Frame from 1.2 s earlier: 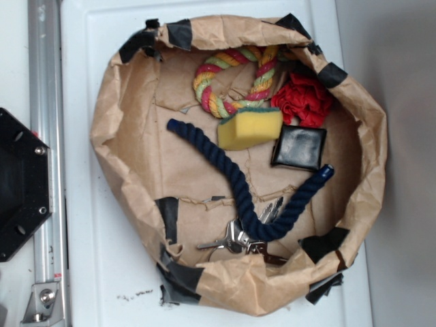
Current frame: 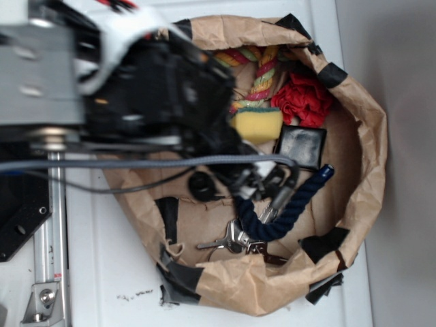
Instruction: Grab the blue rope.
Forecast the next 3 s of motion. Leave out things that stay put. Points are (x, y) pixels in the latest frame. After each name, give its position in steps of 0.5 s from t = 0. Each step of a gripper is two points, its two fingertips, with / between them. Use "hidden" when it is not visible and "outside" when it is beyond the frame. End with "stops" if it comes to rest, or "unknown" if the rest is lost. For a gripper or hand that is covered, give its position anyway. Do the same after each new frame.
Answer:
dark blue rope: (248, 191) (248, 191) (247, 191) (240, 193) (239, 192) (242, 183) (242, 167)
black robot gripper: (228, 109)/(194, 150) (267, 133)/(226, 171) (281, 161)/(233, 195) (270, 178)/(229, 207) (263, 188)/(237, 207) (264, 180)/(247, 195) (262, 162)/(245, 177)

